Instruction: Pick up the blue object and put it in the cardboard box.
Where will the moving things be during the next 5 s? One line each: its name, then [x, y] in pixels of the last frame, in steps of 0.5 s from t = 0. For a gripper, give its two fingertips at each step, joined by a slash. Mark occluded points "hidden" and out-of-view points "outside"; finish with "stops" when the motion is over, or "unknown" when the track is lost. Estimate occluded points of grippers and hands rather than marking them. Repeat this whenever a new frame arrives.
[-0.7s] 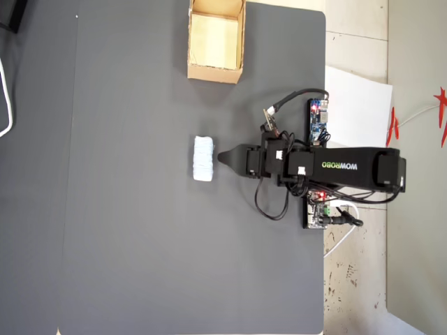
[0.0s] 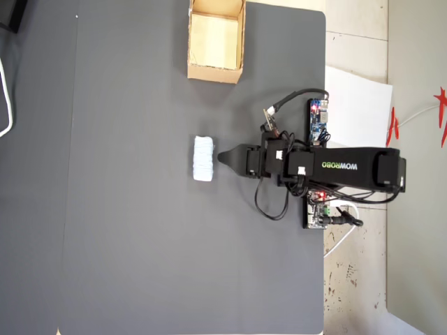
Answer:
light blue yarn spool: [203, 158] [203, 158] [203, 158] [203, 158] [203, 158] [205, 159] [202, 160] [205, 153] [208, 121] [211, 76] [212, 35]
gripper: [217, 158]/[211, 153] [217, 158]/[211, 153] [217, 159]/[211, 153] [217, 157]/[208, 154] [204, 155]/[191, 152] [193, 156]/[177, 153] [179, 154]/[169, 153] [179, 143]/[174, 141] [189, 112]/[186, 110] [197, 20]/[193, 14] [208, 11]/outside

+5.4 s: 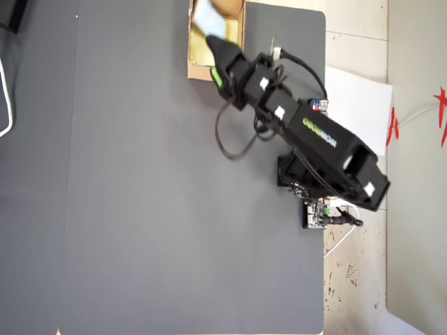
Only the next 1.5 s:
gripper: [200, 46]/[196, 33] [200, 132]/[198, 126] [215, 158]/[210, 155] [217, 158]/[211, 155]

